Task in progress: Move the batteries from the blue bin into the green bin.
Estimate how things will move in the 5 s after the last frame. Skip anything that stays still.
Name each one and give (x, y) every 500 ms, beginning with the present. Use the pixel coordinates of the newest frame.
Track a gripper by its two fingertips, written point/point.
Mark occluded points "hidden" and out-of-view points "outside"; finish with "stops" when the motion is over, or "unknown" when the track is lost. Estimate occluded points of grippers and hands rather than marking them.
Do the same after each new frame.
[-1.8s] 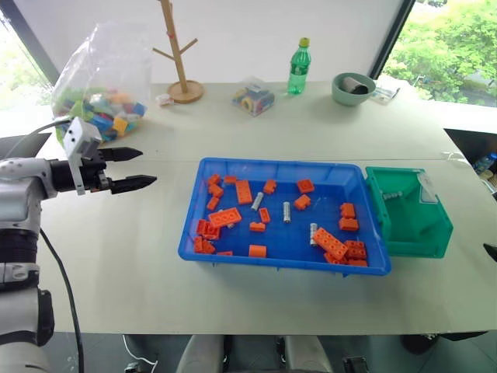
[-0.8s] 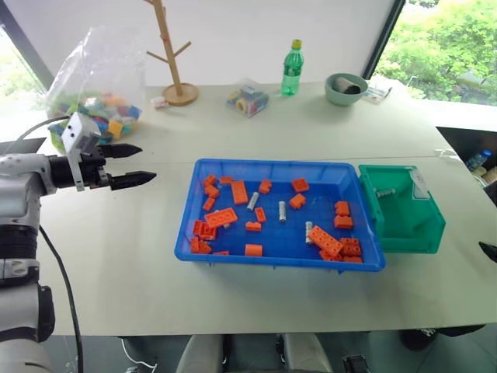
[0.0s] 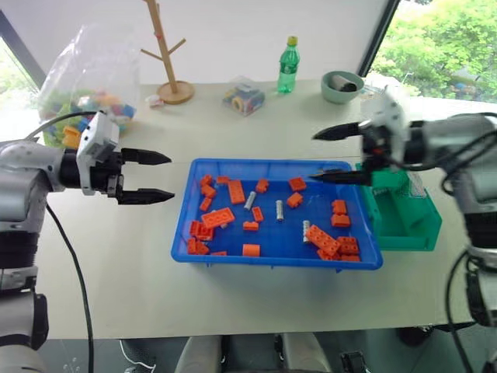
grey battery: (219, 221) (220, 220) (214, 220) (215, 220) (214, 220) (213, 219) (213, 219) (213, 219) (213, 219) (215, 218) (237, 220)
long orange plate brick: (217, 218) (218, 216) (214, 217) (214, 217) (214, 204) (214, 188) (215, 195) stops
left gripper: (172, 160)/(175, 195) (170, 175)/(171, 211) (169, 184)/(168, 221) (171, 182)/(170, 220) (171, 180)/(170, 218) (171, 179)/(171, 216) stops
right gripper: (311, 138)/(308, 176) (238, 177)/(238, 209) (207, 195)/(214, 231) (207, 202)/(216, 234) (209, 193)/(213, 217) (212, 180)/(210, 196) (221, 190)/(214, 211) (226, 205)/(216, 228) (219, 211)/(211, 234) (216, 213)/(212, 224) (240, 212)/(234, 220)

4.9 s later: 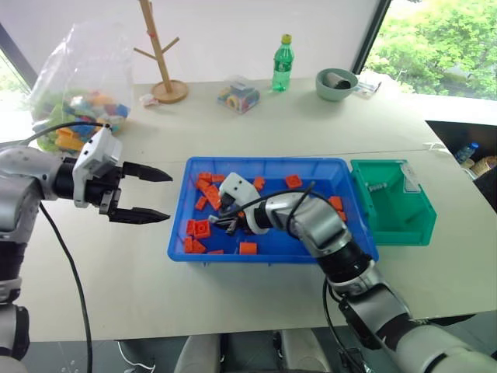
grey battery: (217, 221) (316, 215) (399, 214) hidden hidden hidden (391, 210) (391, 210) (391, 210) (394, 212) (398, 214)
grey battery: hidden hidden (250, 199) (250, 199) (249, 199) (247, 199) (245, 198) (245, 198) (246, 198) (296, 172) (345, 146)
small orange brick: hidden hidden (258, 213) (258, 213) (257, 213) (255, 212) (252, 212) (252, 212) (253, 213) (261, 216) (269, 219)
left gripper: (173, 180)/(171, 217) (181, 174)/(178, 212) (186, 170)/(184, 207) (188, 169)/(186, 206) (188, 169)/(187, 206) (182, 170)/(184, 207) (189, 161)/(190, 198) (192, 158)/(192, 194) (193, 158)/(194, 194) (197, 156)/(197, 192) (200, 154)/(200, 189)
right gripper: (218, 217)/(214, 224) (328, 195)/(315, 206) (417, 173)/(388, 191) (316, 167)/(309, 194) (252, 157)/(256, 188) (245, 141)/(241, 172) (248, 163)/(241, 189) (245, 172)/(238, 198) (238, 175)/(234, 199) (285, 152)/(280, 167) (332, 129)/(327, 135)

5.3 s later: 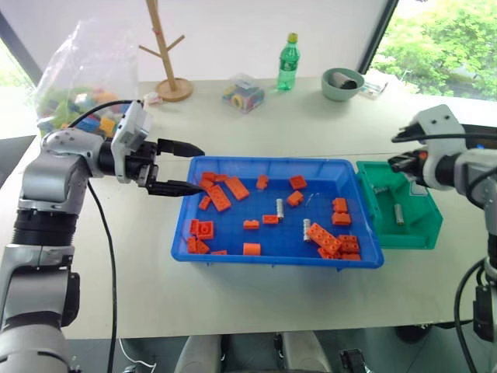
grey battery: (405, 173) (385, 217) (381, 215) hidden hidden hidden hidden (386, 217) hidden hidden hidden
grey battery: (280, 209) (280, 209) (278, 208) (280, 209) (282, 209) (284, 207) (280, 209) (408, 180) hidden hidden hidden
small orange brick: (295, 199) (294, 199) (293, 198) (295, 199) hidden hidden hidden (309, 207) stops
left gripper: (205, 154)/(205, 190) (206, 148)/(203, 185) (201, 151)/(195, 189) (198, 154)/(194, 192) (200, 153)/(196, 190) (202, 151)/(197, 190) (202, 150)/(197, 190) (208, 147)/(203, 185) stops
right gripper: (392, 159)/(388, 162) (392, 155)/(369, 183) (325, 141)/(299, 167) (287, 178)/(269, 206) (280, 186)/(265, 214) (280, 189)/(267, 214) (280, 205)/(276, 211) (408, 180)/(403, 185) (402, 177)/(377, 208) (373, 187)/(339, 218) (353, 194)/(311, 225)

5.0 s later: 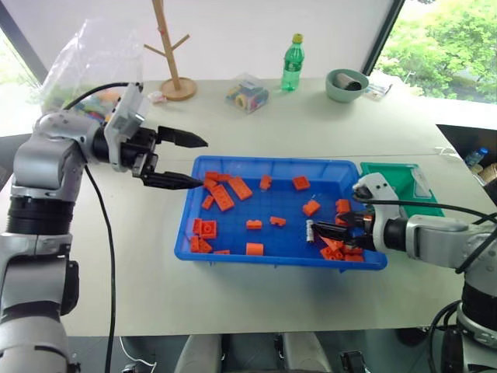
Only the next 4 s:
grey battery: (310, 231) (311, 232) (311, 235) (299, 234) (294, 234) (293, 233) (304, 235) (310, 209) (401, 211)
long orange plate brick: (222, 198) (224, 200) (226, 205) stops
long orange plate brick: (328, 236) (330, 237) (331, 236) (331, 218) (333, 207) hidden hidden (333, 207) (330, 207)
blue bin: (280, 212) (282, 213) (288, 218) stops
right gripper: (353, 194)/(311, 225) (345, 209)/(312, 238) (330, 226)/(317, 238) (333, 195)/(312, 214) (318, 186)/(290, 216) (304, 208)/(288, 232) (298, 228)/(299, 239) (311, 207)/(305, 213) (426, 168)/(398, 197)

